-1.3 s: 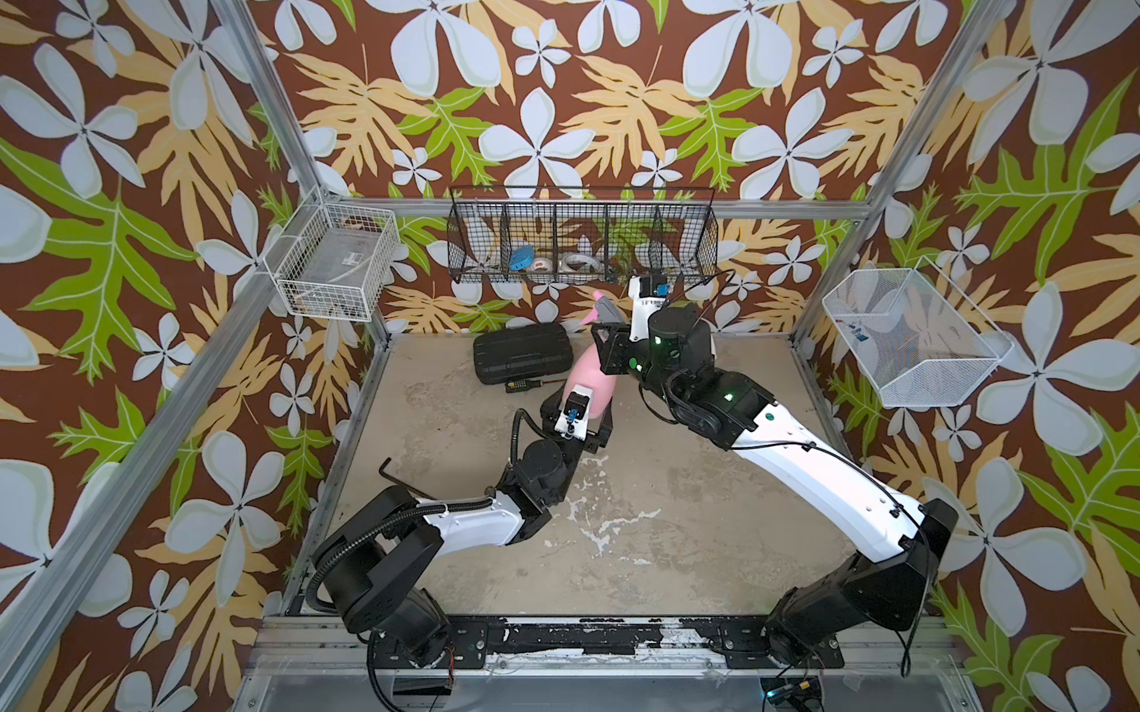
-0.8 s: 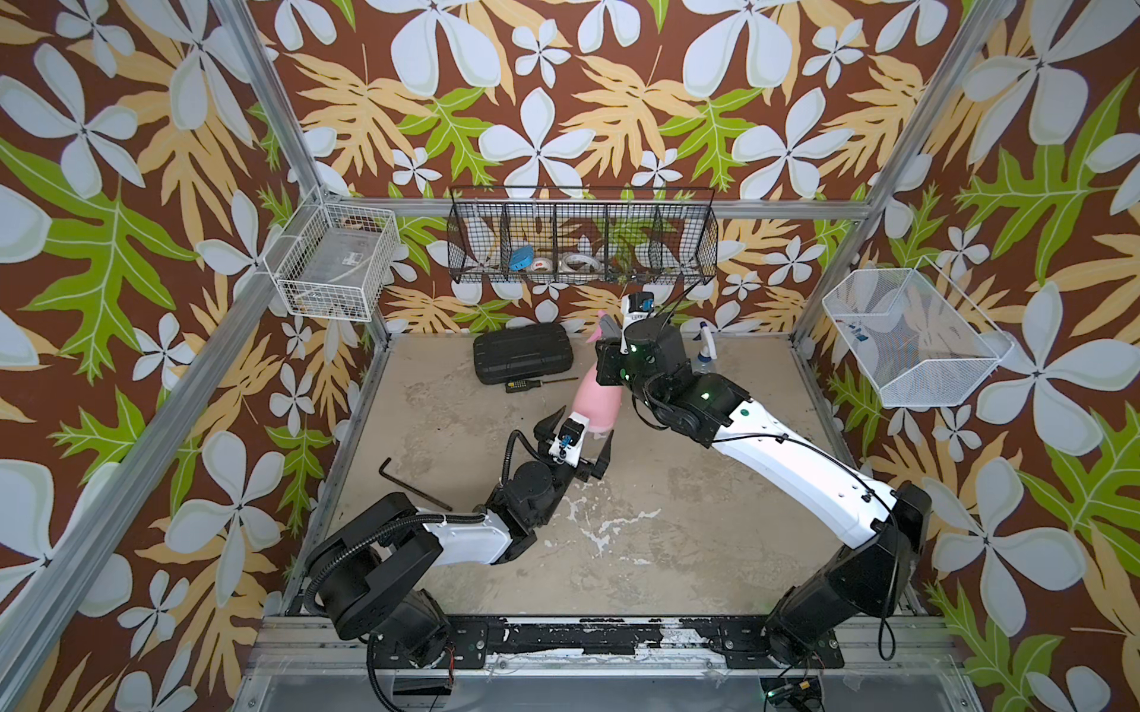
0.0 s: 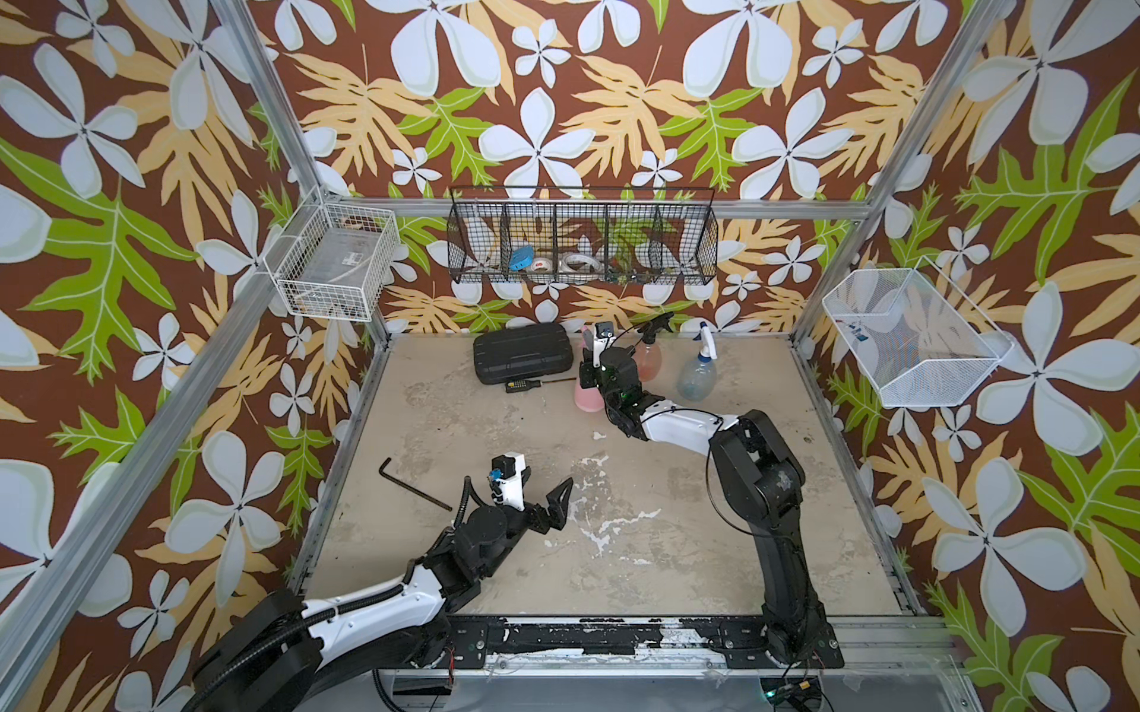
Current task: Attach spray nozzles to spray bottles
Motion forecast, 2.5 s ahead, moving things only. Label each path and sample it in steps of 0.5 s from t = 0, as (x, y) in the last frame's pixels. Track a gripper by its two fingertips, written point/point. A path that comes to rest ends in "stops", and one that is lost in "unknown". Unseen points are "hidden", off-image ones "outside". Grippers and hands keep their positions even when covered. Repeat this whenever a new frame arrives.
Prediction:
robot's left gripper: (531, 470)/(571, 482) (513, 477)/(553, 481) (462, 422)/(510, 416) (420, 438)/(466, 425) (413, 440)/(459, 426) (419, 446)/(465, 436)
robot's right gripper: (584, 349)/(596, 347) (573, 365)/(607, 357) (621, 362)/(666, 358) (756, 380)/(796, 406) (744, 435)/(784, 445) (743, 444)/(792, 453)

